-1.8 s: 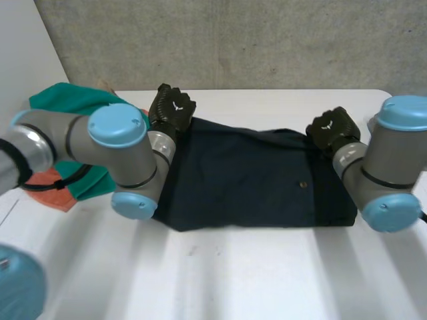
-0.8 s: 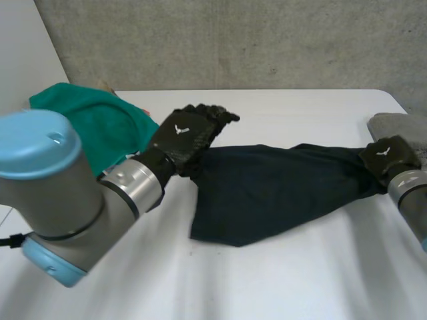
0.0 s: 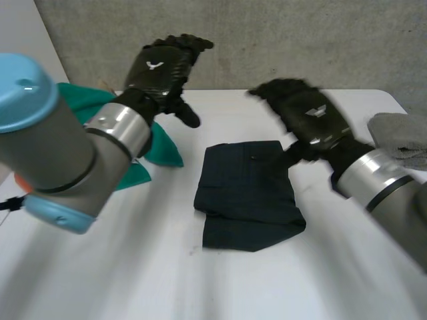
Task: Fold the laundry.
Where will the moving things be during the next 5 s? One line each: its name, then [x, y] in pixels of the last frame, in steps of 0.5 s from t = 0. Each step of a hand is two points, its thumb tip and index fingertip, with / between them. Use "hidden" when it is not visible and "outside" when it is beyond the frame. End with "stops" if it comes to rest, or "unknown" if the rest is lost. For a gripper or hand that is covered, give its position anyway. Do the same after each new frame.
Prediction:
dark navy shorts: [247, 196] [247, 196] [247, 196] [247, 196] [248, 167] [326, 133] [403, 118] [403, 124] stops
green towel: [101, 139] [101, 139] [101, 139] [101, 139] [101, 139] [101, 139] [101, 139] [101, 139] [101, 139] [121, 125] [199, 151]
left robot hand: [196, 124]/[212, 45] [219, 144]/[250, 66] [242, 163]/[288, 87] [264, 183]/[326, 107] [258, 175]/[316, 96] [257, 161]/[316, 77] [265, 153]/[329, 67] [244, 121]/[289, 44] [154, 92]/[166, 42] [115, 117]/[128, 84] [184, 122]/[206, 81]
right robot hand: [272, 168]/[248, 92] [270, 196]/[247, 127] [269, 224]/[245, 162] [267, 252]/[244, 197] [269, 178]/[258, 146] outside outside outside [379, 125]/[366, 67] [317, 209]/[283, 149] [335, 197]/[307, 134]

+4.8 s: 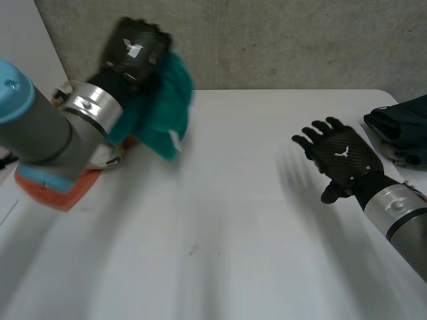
green towel: [150, 103] [272, 222] [273, 223] [278, 202] [267, 191] [255, 189] [255, 188] [253, 183] [253, 164] [279, 143] [263, 157]
left robot hand: [157, 80]/[168, 53] [225, 185]/[262, 123] [222, 255]/[243, 205] [228, 206]/[237, 180] [198, 181]/[209, 159] [187, 174]/[205, 117] [155, 200]/[161, 133] [155, 212]/[162, 150] [178, 205]/[179, 150] [164, 171]/[163, 141] [124, 154]/[131, 137]
right robot hand: [325, 199]/[294, 138] [349, 193]/[328, 129] [333, 235]/[315, 198] [344, 195]/[329, 173] [319, 151]/[303, 132] [315, 160]/[297, 109] [307, 198]/[295, 154] [308, 163]/[297, 129] [313, 97]/[299, 71] [382, 38]/[374, 19] [391, 87]/[380, 68]

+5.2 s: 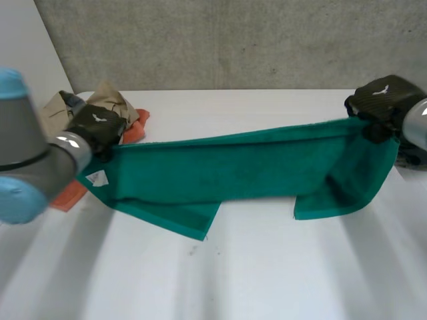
green towel: [240, 172] [227, 23] [229, 127] [246, 197] [251, 199] [252, 188] [273, 192] [282, 199] [239, 199] [245, 204] [225, 210]
left robot hand: [108, 157]/[120, 139] [79, 0]/[79, 0] [129, 154]/[138, 141] [141, 210]/[151, 195] [146, 200]/[160, 169] [153, 182]/[171, 129] [150, 174]/[169, 113] [147, 172]/[165, 107] [155, 179]/[174, 114] [171, 176]/[192, 109] [171, 180]/[188, 111]
right robot hand: [367, 133]/[350, 113] [394, 0]/[387, 0] [352, 134]/[339, 117] [362, 204]/[349, 190] [366, 212]/[349, 185] [366, 210]/[343, 164] [381, 189]/[363, 155] [351, 173]/[339, 155] [197, 198]/[190, 179] [293, 212]/[278, 190] [203, 207]/[191, 178]

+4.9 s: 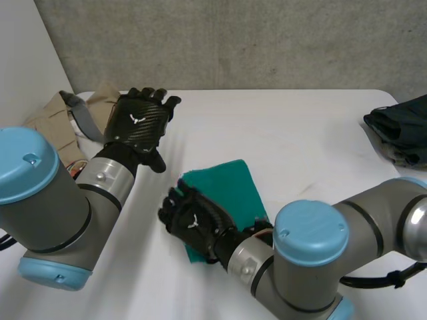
dark navy shorts: [403, 124] [403, 124] [403, 124] [403, 124] [403, 124] [403, 129] [403, 132] [404, 135] stops
green towel: [225, 209] [225, 211] [219, 212] [215, 208] [237, 161] [365, 109] [410, 120] [410, 122] stops
khaki shorts: [80, 129] [80, 129] [80, 129] [80, 129] [80, 129] [80, 129] [80, 129] [80, 129] [81, 128] [115, 137] [246, 181]
left robot hand: [161, 169]/[179, 99] [213, 223]/[224, 159] [201, 218]/[219, 154] [244, 183]/[291, 117] [228, 164]/[276, 99] [229, 160]/[270, 85] [214, 136]/[247, 63] [187, 89]/[204, 18] [138, 96]/[148, 47] [122, 140]/[135, 113] [238, 169]/[272, 114]
right robot hand: [190, 203]/[181, 181] [252, 221]/[231, 163] [261, 227]/[235, 172] [234, 247]/[208, 194] [252, 162]/[239, 134] outside outside [387, 55]/[384, 0] [350, 133]/[333, 77] [312, 227]/[281, 166] [349, 187]/[336, 120]

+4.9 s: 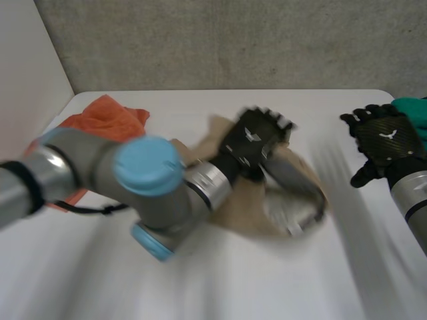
khaki shorts: [248, 179] [237, 188] [238, 188] [240, 117] [223, 141] [229, 166] [234, 190] [240, 201] [246, 168] [255, 174] [269, 181]
left robot hand: [258, 178]/[294, 125] [161, 134]/[187, 68] [113, 189]/[126, 163] [83, 71]/[89, 50] [112, 77]/[120, 57] [130, 133]/[139, 115] [149, 189]/[158, 173] [165, 211]/[174, 196] [172, 128]/[183, 98] [176, 142]/[193, 81] [174, 136]/[190, 68]
right robot hand: [354, 183]/[342, 117] [330, 201]/[312, 130] [236, 183]/[231, 152] [315, 70]/[297, 41] [327, 97]/[310, 67] [328, 140]/[313, 115] [329, 182]/[317, 163] [328, 202]/[317, 183] [319, 158]/[308, 125] [324, 204]/[309, 168] [297, 159]/[280, 134]

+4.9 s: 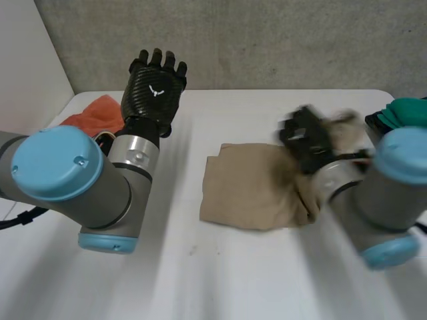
green towel: [410, 123] [410, 123] [410, 123] [410, 124] [410, 124] [410, 125] [410, 128] [409, 132] stops
khaki shorts: [274, 180] [251, 186] [244, 190] [279, 170] [335, 136] [391, 101] [414, 93] [414, 104] [414, 109] stops
orange towel: [79, 152] [79, 152] [79, 152] [79, 152] [79, 152] [79, 152] [79, 152] [79, 152] [79, 152] [123, 165] [198, 186]
left robot hand: [167, 133]/[183, 64] [204, 149]/[219, 82] [208, 167]/[223, 104] [211, 171]/[233, 107] [228, 165]/[261, 96] [245, 158]/[288, 85] [229, 125]/[266, 56] [189, 75]/[209, 16] [116, 117]/[128, 78] [106, 164]/[123, 128] [154, 174]/[178, 125]
right robot hand: [300, 157]/[284, 137] [282, 170]/[267, 123] [289, 188]/[269, 132] [322, 174]/[298, 126] [359, 139]/[339, 100] [396, 104]/[379, 74] outside outside [304, 201]/[272, 139] [315, 205]/[284, 143] [334, 213]/[304, 151]

